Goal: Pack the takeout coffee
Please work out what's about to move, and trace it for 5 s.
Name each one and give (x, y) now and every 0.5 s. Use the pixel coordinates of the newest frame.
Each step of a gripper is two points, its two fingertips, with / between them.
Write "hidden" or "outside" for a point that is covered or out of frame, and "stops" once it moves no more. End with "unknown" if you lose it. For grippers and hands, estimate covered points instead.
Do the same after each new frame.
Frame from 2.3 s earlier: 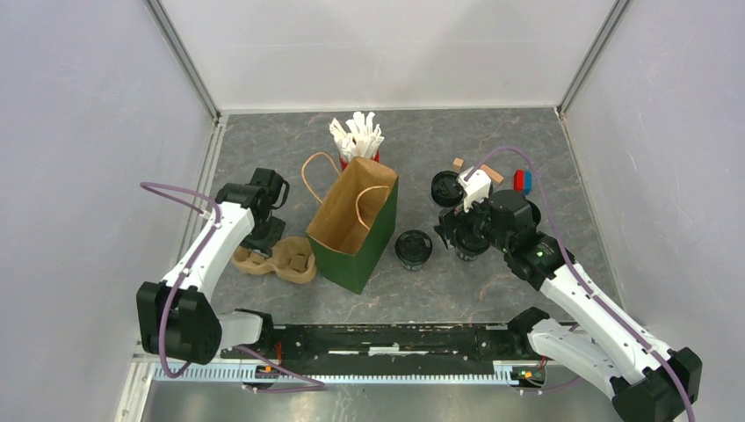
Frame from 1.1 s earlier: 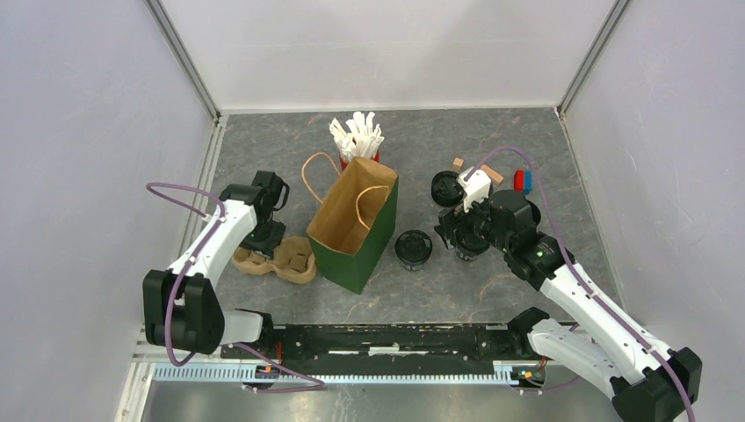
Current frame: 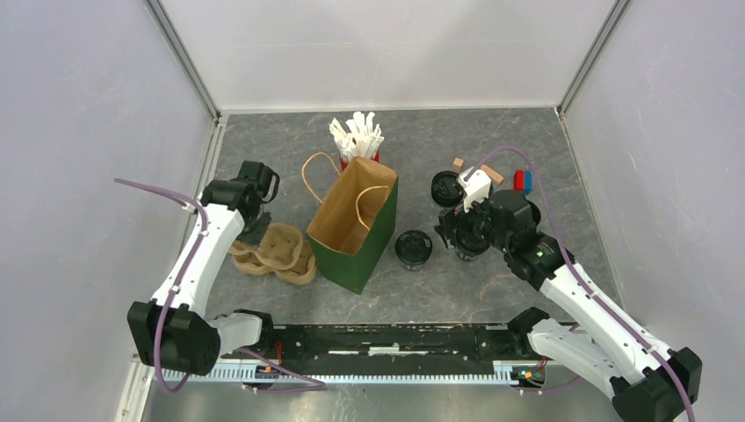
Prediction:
brown pulp cup carrier: (263, 244) (239, 199) (269, 149) (331, 168) (348, 186) (346, 189) (347, 192) (347, 193) (344, 195) (343, 196) (349, 199)
robot's left gripper: (253, 243)/(257, 234) (223, 194)/(230, 185) (259, 145)/(269, 141) (328, 166)/(337, 168) (343, 183)/(353, 187) (342, 185)/(351, 190) (344, 188)/(354, 193) (346, 188)/(355, 193) (341, 191)/(350, 196) stops
robot's right gripper: (436, 225)/(464, 206) (435, 225)/(463, 206) (435, 226)/(463, 206) (436, 226)/(463, 207) (427, 212)/(453, 192) (400, 202)/(413, 172) (383, 202)/(390, 174) (378, 191)/(378, 189) (381, 199)/(381, 199) (388, 219)/(388, 219) (387, 226)/(387, 226)

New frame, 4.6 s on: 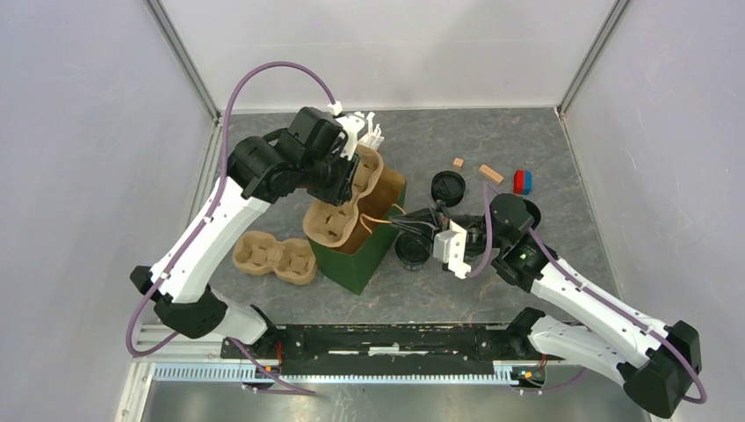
brown pulp cup carrier: (343, 196) (350, 199) (357, 203) (358, 200) (359, 198) (357, 201) (355, 207) (356, 214) (355, 223) (356, 227) (358, 233)
robot's left gripper: (339, 191)/(349, 196) (349, 195)/(358, 199) (357, 199)/(365, 204) (358, 194)/(367, 199) (359, 193)/(367, 198) (355, 194)/(364, 199) (355, 201)/(363, 206) (358, 209)/(366, 214) (355, 219)/(363, 224) (351, 213)/(369, 224) (352, 200)/(372, 211)
robot's right gripper: (388, 221)/(388, 221) (387, 227)/(387, 227) (387, 228)/(387, 228) (388, 229)/(388, 229) (388, 230)/(388, 230) (388, 231)/(388, 231) stops

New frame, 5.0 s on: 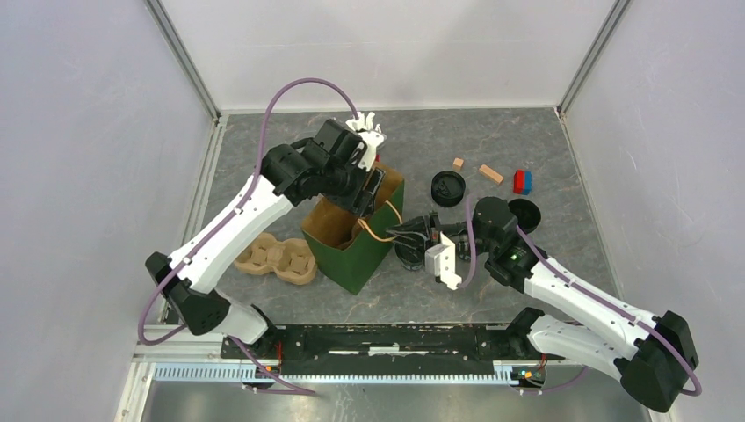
robot's left gripper: (352, 198)/(372, 210) (335, 175)/(368, 191) (299, 187)/(334, 197) (303, 214)/(330, 220) (300, 200)/(330, 206) (291, 200)/(324, 200) (280, 209)/(311, 206) stops
robot's right gripper: (386, 237)/(386, 232) (391, 247)/(394, 205) (400, 239)/(414, 202) (421, 245)/(447, 225) (418, 236)/(442, 222) (413, 213)/(433, 205) (410, 226)/(435, 217) (401, 247)/(428, 231) stops

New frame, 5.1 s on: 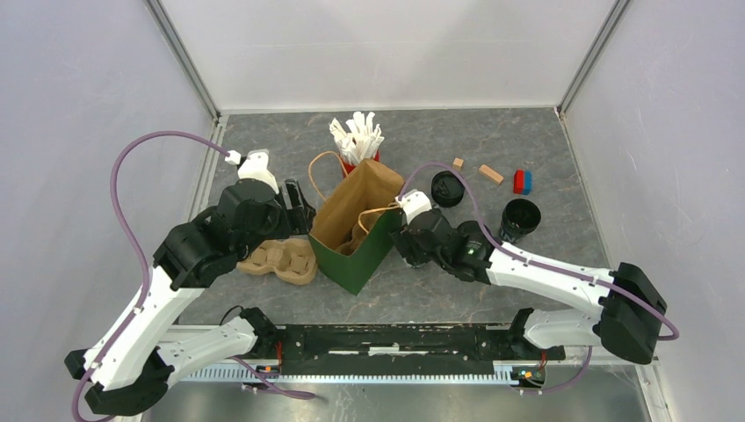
brown pulp cup carrier: (361, 234) (361, 234) (361, 235) (368, 239) (381, 245) (385, 246) (379, 244) (372, 244) (371, 244) (371, 246) (375, 251)
green paper bag: (355, 225) (355, 225) (357, 225) (370, 228) (392, 236) (392, 239) (381, 233) (372, 232) (373, 231) (375, 231) (380, 243)
black lidded coffee cup: (414, 248) (424, 251) (432, 251) (445, 232) (471, 200) (476, 190) (432, 186) (404, 202) stops
robot's left gripper: (283, 213)/(312, 210) (295, 217)/(324, 215) (309, 213)/(324, 214) (343, 217)/(343, 217) (368, 234)/(368, 234) (370, 236)/(370, 236) (363, 224)/(363, 224) (338, 196)/(355, 203) (321, 234)/(343, 231) (330, 245)/(349, 243) (351, 239)/(351, 239)
robot's right gripper: (403, 248)/(428, 232) (412, 252)/(437, 237) (421, 254)/(446, 239) (427, 228)/(456, 216) (456, 196)/(492, 189) (464, 189)/(500, 180) (421, 189)/(451, 169) (394, 210)/(417, 184) (390, 211)/(413, 186) (391, 212)/(413, 186) (390, 223)/(410, 193)

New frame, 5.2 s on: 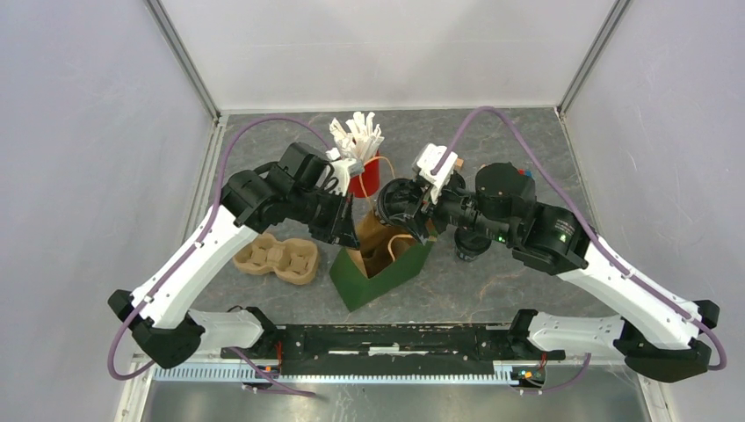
brown pulp cup carrier: (377, 254) (386, 250) (393, 247) (393, 246) (392, 245) (389, 248) (387, 251) (387, 251) (383, 249) (373, 253) (372, 255)
green paper bag: (382, 251) (391, 245) (399, 239) (398, 239) (396, 238) (392, 243) (390, 248) (390, 248) (385, 245) (373, 255) (371, 261)
black lidded coffee cup: (399, 202) (397, 224) (391, 223) (390, 222) (394, 227) (394, 235) (393, 244) (392, 250) (391, 250) (388, 256) (384, 258)
robot's left gripper: (358, 246)/(358, 246) (350, 228)/(361, 234) (326, 211)/(349, 213) (341, 225)/(355, 226) (350, 220)/(350, 220) (343, 210)/(353, 214) (325, 236)/(344, 238) (346, 231)/(347, 231) (346, 215)/(356, 221) (321, 234)/(341, 243) (308, 256)/(325, 261)
robot's right gripper: (391, 215)/(410, 182) (396, 245)/(407, 211) (378, 235)/(392, 204) (381, 231)/(396, 199) (384, 231)/(396, 196) (385, 242)/(393, 207) (378, 257)/(385, 222) (374, 255)/(384, 221) (373, 255)/(381, 221) (373, 266)/(379, 232) (372, 274)/(376, 240)

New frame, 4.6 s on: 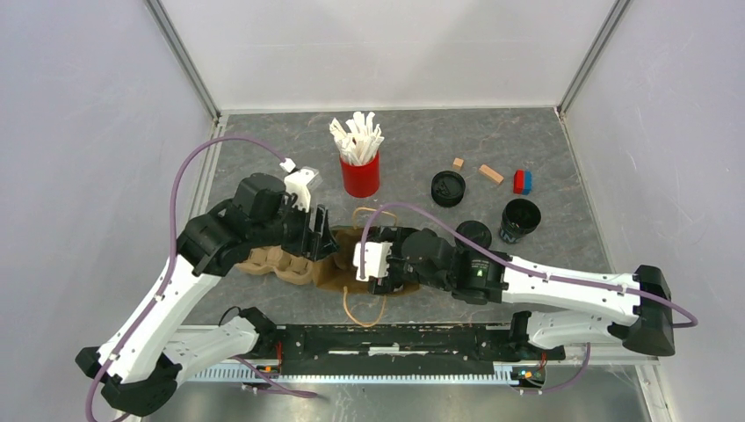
green paper bag: (371, 259) (371, 261) (376, 258) (381, 254) (381, 257) (383, 255) (384, 254) stops
black lidded coffee cup: (388, 258) (384, 258) (378, 254) (373, 252) (372, 254) (368, 253) stops
robot's left gripper: (317, 238)/(338, 247) (310, 261)/(322, 264) (328, 256)/(328, 256) (339, 252)/(339, 252) (339, 258)/(339, 258) (342, 257)/(342, 257) (338, 260)/(342, 261) (328, 257)/(335, 259) (334, 259)/(334, 259) stops
robot's right gripper: (373, 268)/(378, 235) (372, 274)/(376, 241) (370, 273)/(370, 240) (364, 266)/(362, 234) (373, 269)/(368, 238) (368, 265)/(362, 235) stops

